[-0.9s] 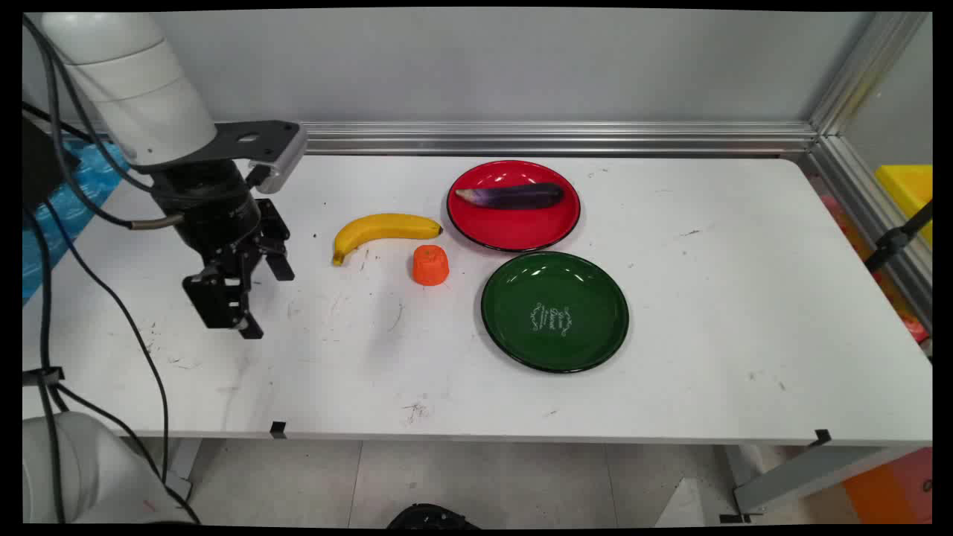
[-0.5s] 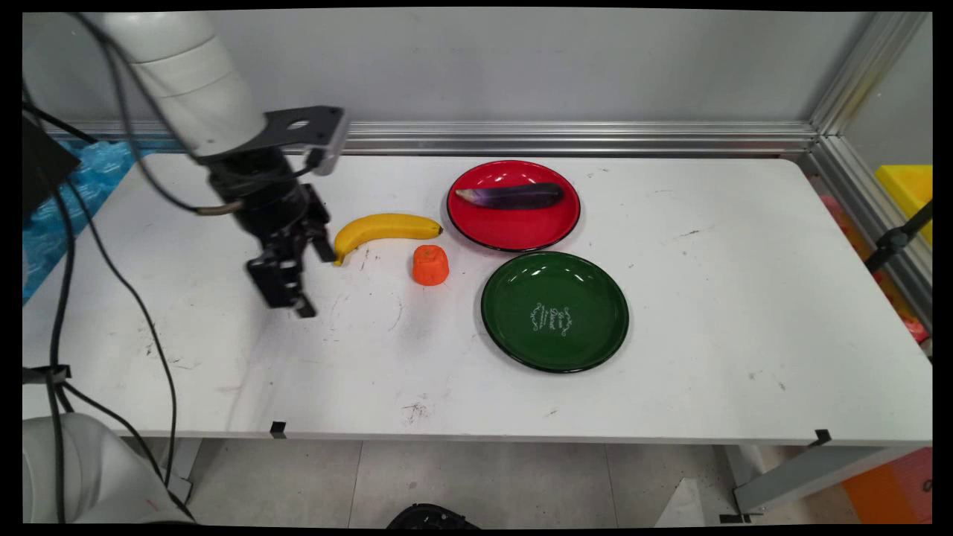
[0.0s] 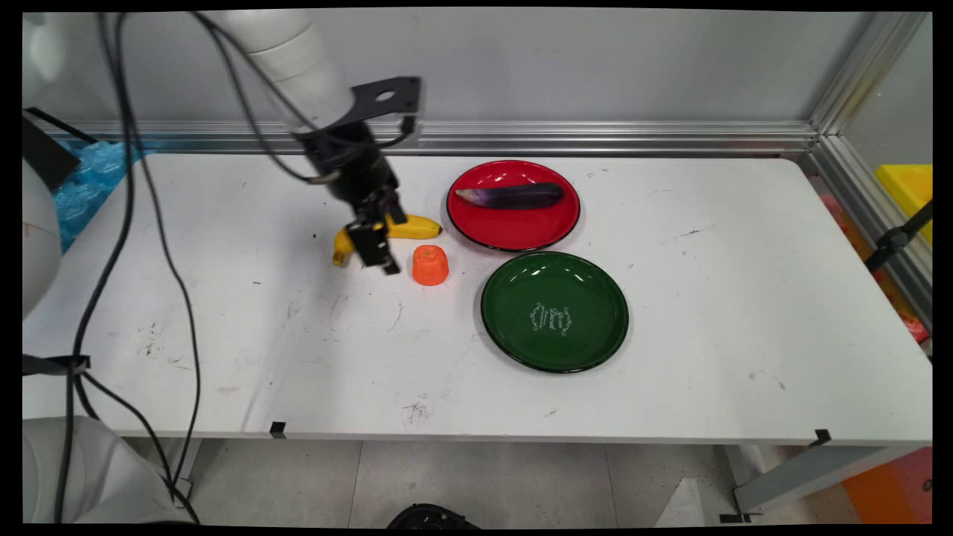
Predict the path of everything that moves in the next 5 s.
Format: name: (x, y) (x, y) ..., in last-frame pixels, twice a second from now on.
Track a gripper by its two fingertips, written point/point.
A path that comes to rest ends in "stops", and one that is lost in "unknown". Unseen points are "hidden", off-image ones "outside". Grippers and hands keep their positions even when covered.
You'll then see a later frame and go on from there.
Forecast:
purple eggplant: (512, 197) (512, 197) (512, 197) (512, 197) (512, 197) (512, 197) (512, 195) (515, 192) (520, 188) (514, 206) (483, 242)
black robot gripper: (393, 271)/(401, 220) (452, 236)/(455, 191) (475, 223)/(476, 183) (496, 212)/(495, 177) (511, 205)/(509, 175) (511, 208)/(508, 181) (511, 205)/(509, 186) (513, 200)/(512, 185) (517, 196)/(517, 180) (511, 214)/(511, 196) (480, 249)/(481, 230)

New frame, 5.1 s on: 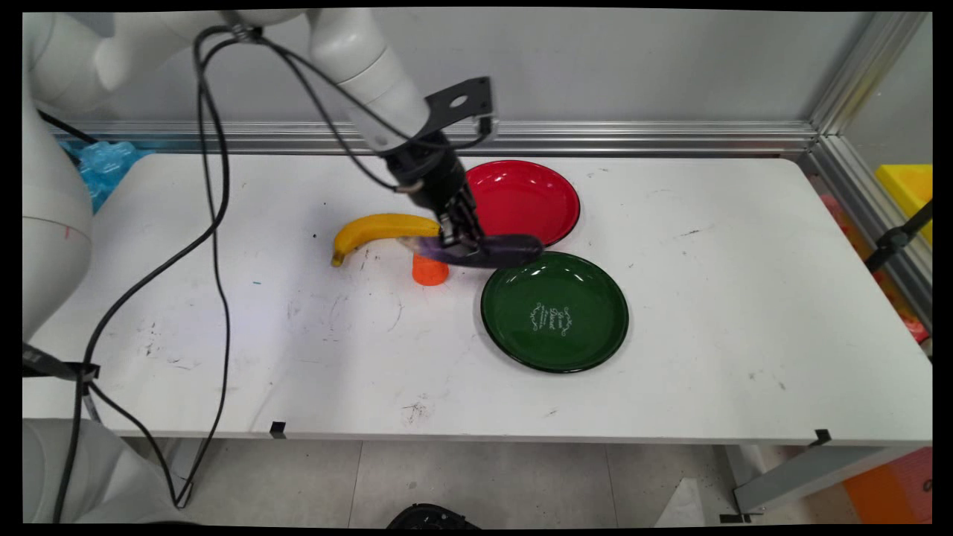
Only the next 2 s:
purple eggplant: (474, 252) (438, 275) (422, 287) (416, 292) (410, 298)
black robot gripper: (471, 259)/(472, 240) (435, 283)/(439, 264) (418, 295)/(424, 277) (412, 302)/(418, 283) (405, 308)/(412, 289)

